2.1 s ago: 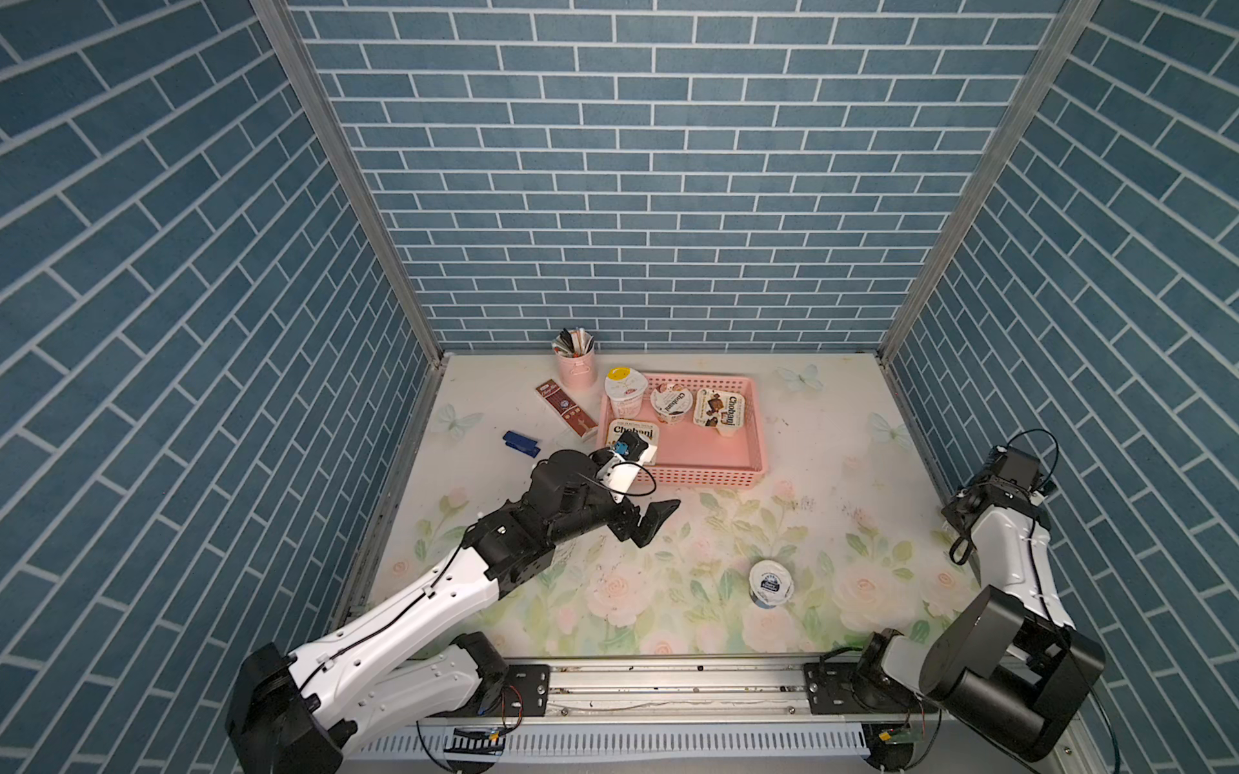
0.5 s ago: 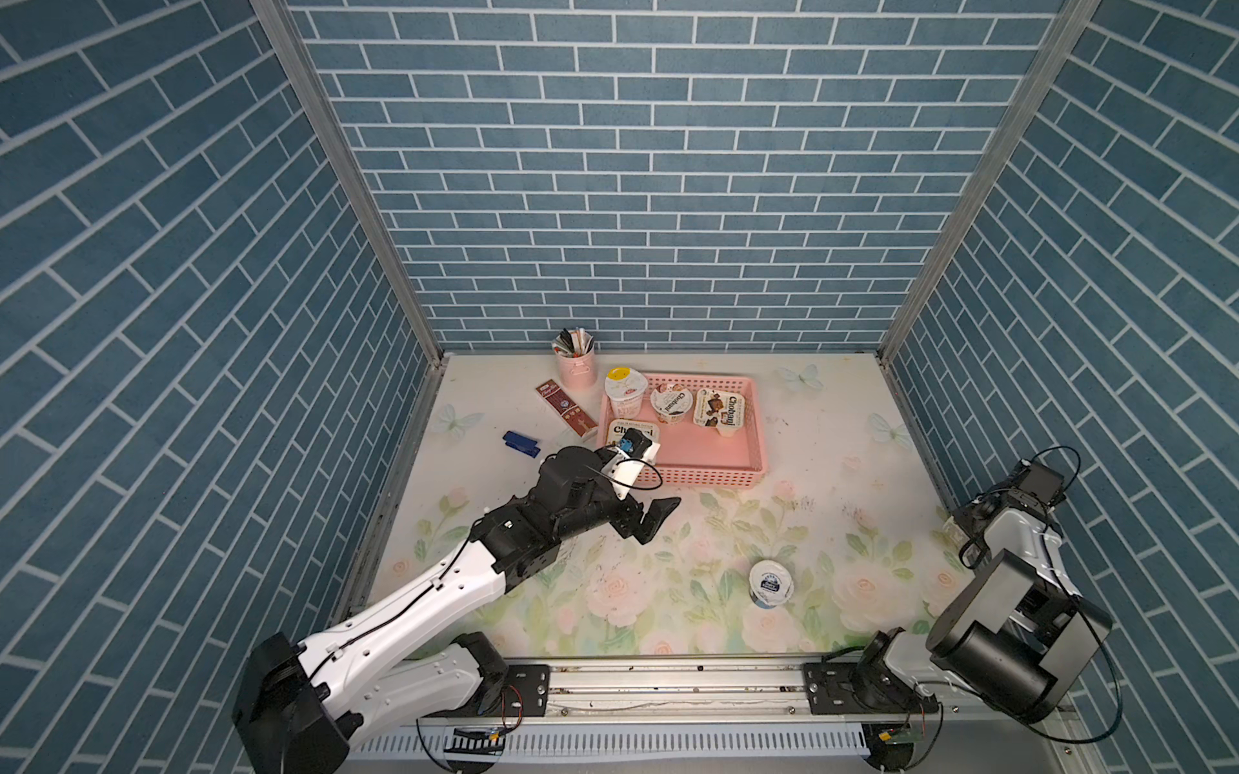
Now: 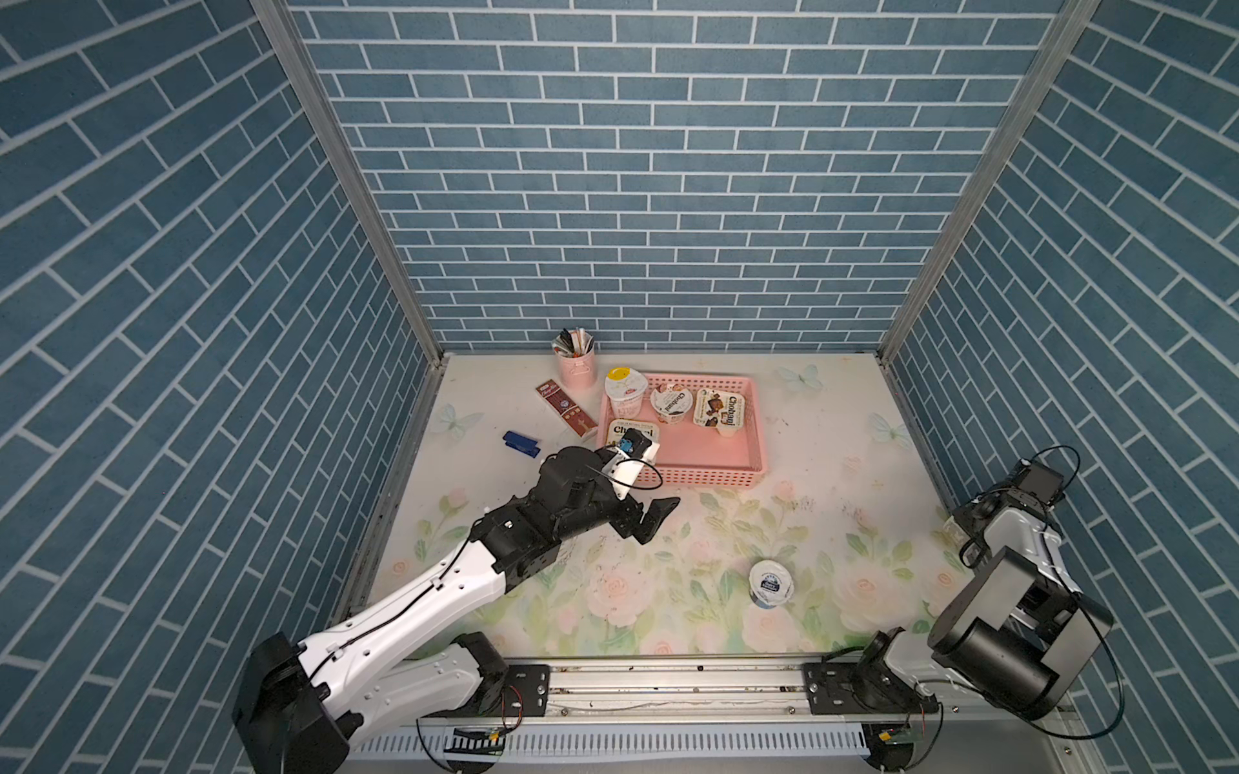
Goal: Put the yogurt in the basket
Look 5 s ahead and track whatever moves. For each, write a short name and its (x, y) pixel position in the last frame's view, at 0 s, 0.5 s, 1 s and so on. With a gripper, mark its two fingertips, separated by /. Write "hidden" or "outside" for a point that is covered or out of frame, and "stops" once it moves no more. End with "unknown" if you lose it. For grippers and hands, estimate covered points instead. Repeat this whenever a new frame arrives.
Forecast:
round Chobani yogurt cup: (960, 526) (960, 526) (945, 509) (900, 453) (819, 387) (732, 397) (670, 406) (679, 432) stops
robot's left gripper: (639, 463)/(678, 501) (637, 463)/(676, 501) (633, 461)/(673, 498) (616, 453)/(661, 488) (572, 434)/(627, 455) (539, 432)/(598, 442) (519, 434)/(580, 438) stops
robot's right gripper: (982, 530)/(987, 535) (984, 530)/(985, 530) (965, 513)/(965, 513) (922, 461)/(923, 461) (841, 392)/(842, 392) (755, 395)/(755, 395) (702, 418)/(703, 418) (684, 428)/(684, 428) (691, 431)/(692, 431) (688, 435)/(688, 435) (684, 438)/(685, 438)

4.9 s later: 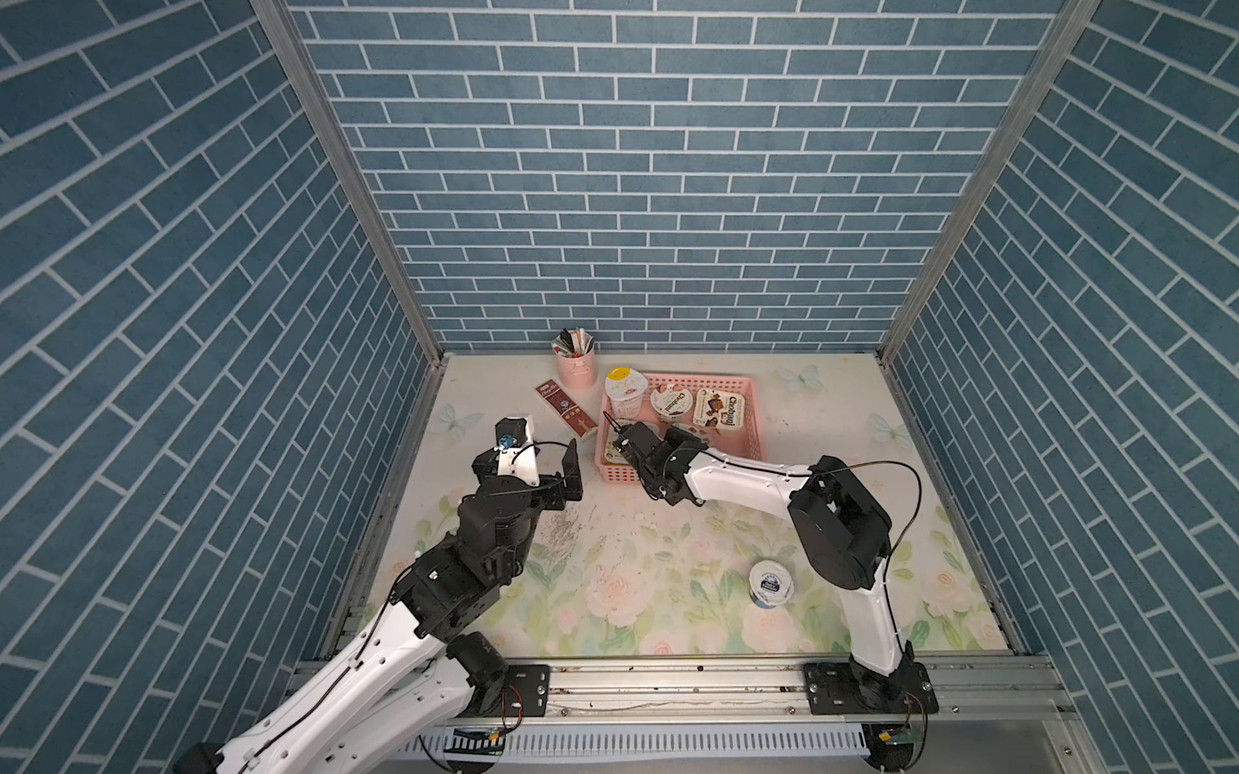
robot's left gripper: (513, 440)/(574, 442) (513, 440)/(574, 443) (512, 440)/(573, 443) (512, 440)/(573, 443) (511, 440)/(572, 442) (535, 439)/(593, 448) (591, 438)/(641, 462) (611, 440)/(657, 470) stops
robot's right gripper: (686, 439)/(687, 438) (680, 443)/(680, 443) (676, 448)/(677, 446) (669, 451)/(672, 445) (668, 442)/(673, 436) (760, 430)/(772, 429) (774, 515)/(784, 517) (792, 568)/(802, 572) (794, 590)/(801, 594) stops

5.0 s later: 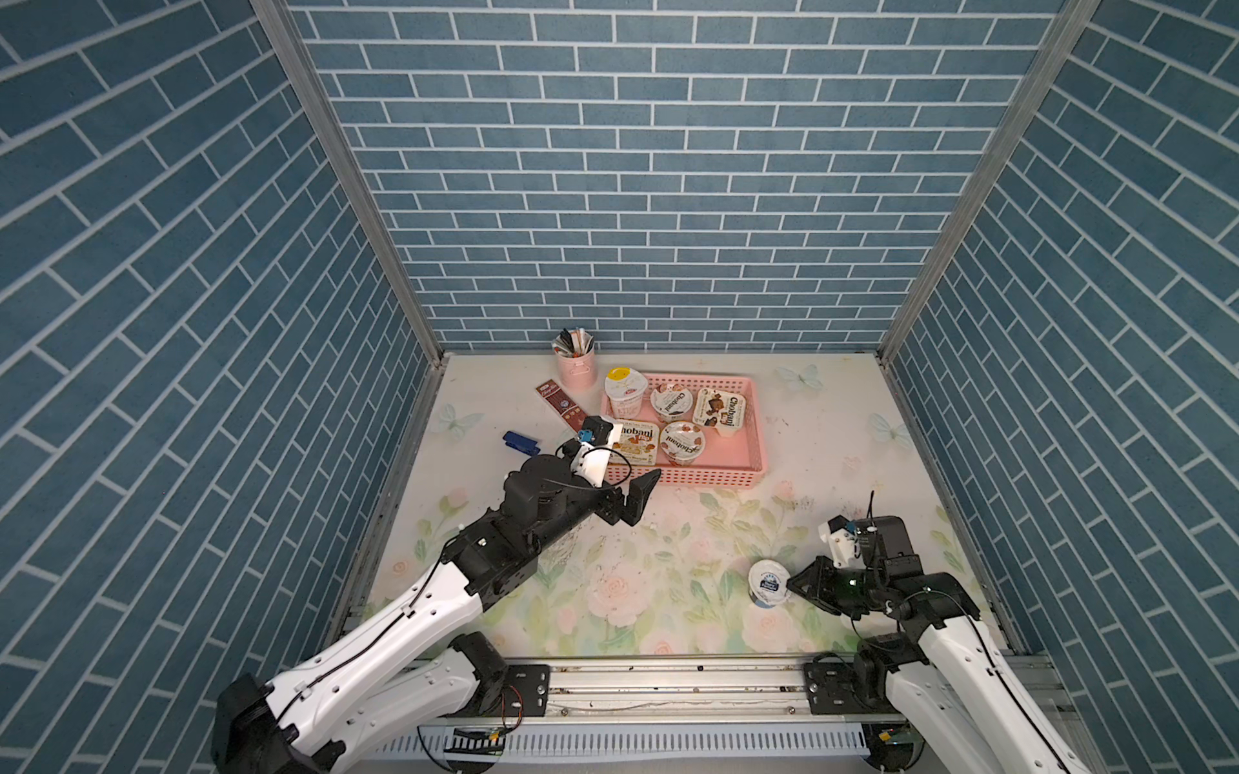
white yogurt cup with blue label: (769, 582) (769, 582) (765, 580) (767, 582) (768, 582) (769, 582) (767, 579) (767, 577) (765, 553) (759, 490) (747, 467)
robot's right gripper: (788, 585)/(793, 588) (787, 585)/(791, 588) (788, 576)/(790, 578) (786, 575)/(793, 579) (790, 576)/(797, 580) (789, 580)/(795, 584) (788, 581)/(790, 582) (787, 579)/(788, 579) (786, 555)/(787, 555) (780, 490)/(781, 491) (768, 446)/(769, 446)

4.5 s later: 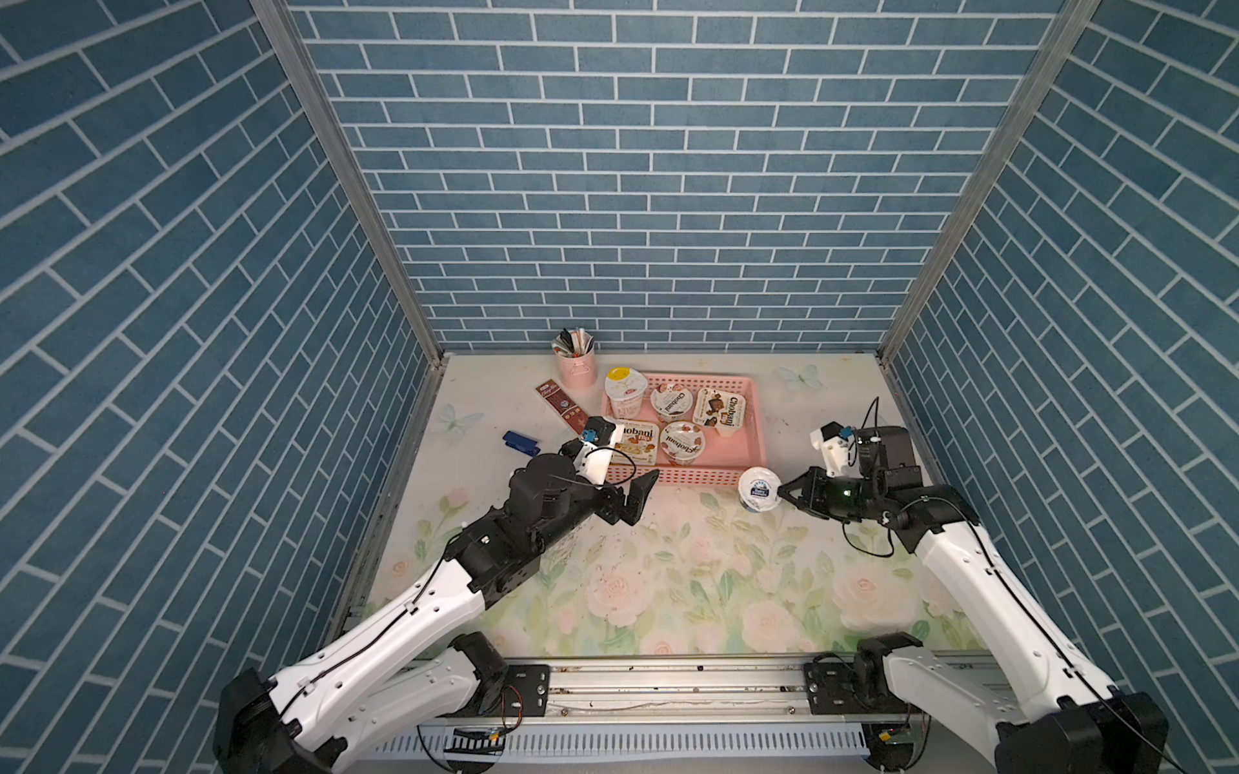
white yogurt cup with blue label: (759, 490) (747, 467) (735, 444) stops
robot's left gripper: (610, 444)/(657, 473) (607, 443)/(655, 472) (605, 442)/(653, 471) (603, 441)/(651, 469) (603, 441)/(651, 469) (603, 441)/(651, 469) (603, 441)/(651, 470) (603, 441)/(652, 470) (595, 434)/(645, 462) (547, 406)/(605, 422) (454, 415)/(507, 404)
robot's right gripper: (780, 490)/(781, 491) (768, 446)/(769, 446) (753, 430)/(754, 431) (746, 439)/(746, 439) (743, 447)/(744, 447) (742, 445)/(744, 446) (739, 443)/(745, 445) (735, 437)/(750, 441) (739, 423)/(756, 427) (755, 411)/(775, 410) (799, 439)/(823, 437)

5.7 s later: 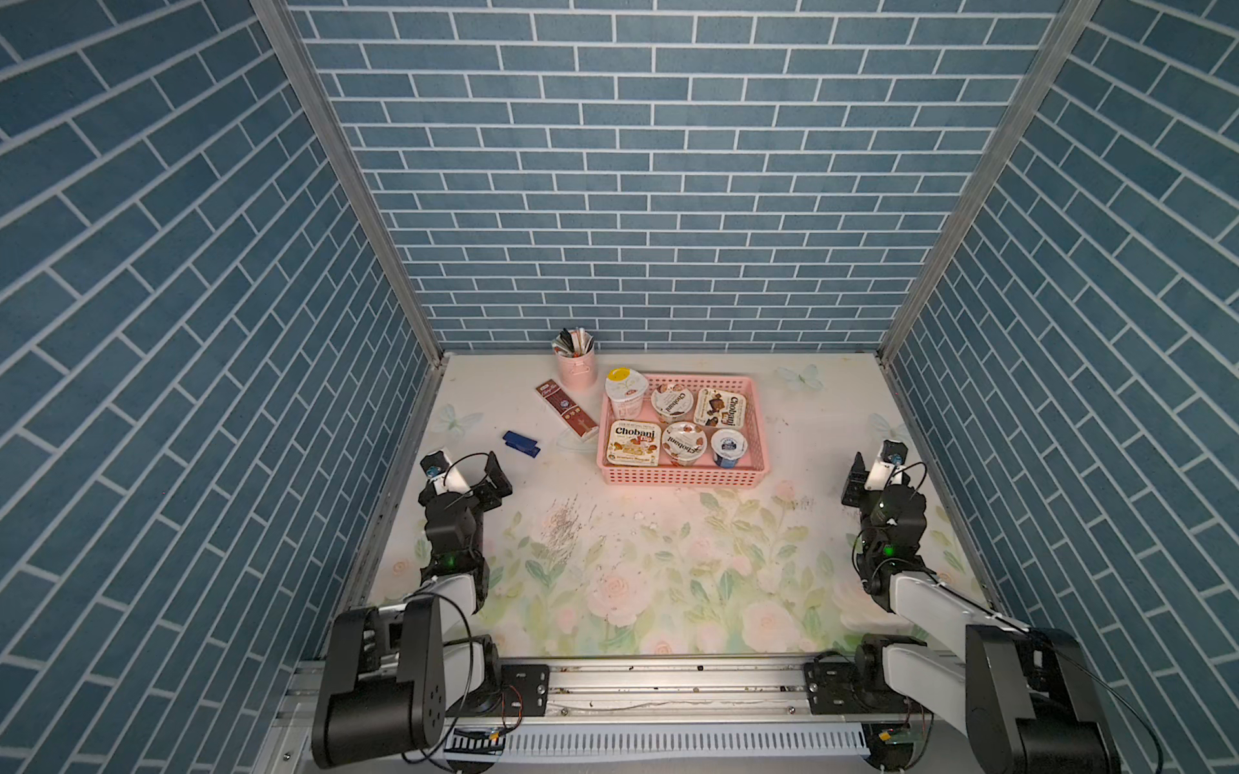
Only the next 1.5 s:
robot's left gripper: (445, 473)/(492, 455) (480, 446)/(529, 439) stops
robot's right gripper: (858, 455)/(884, 460) (851, 458)/(875, 463) (814, 455)/(863, 455) (813, 455)/(862, 455)

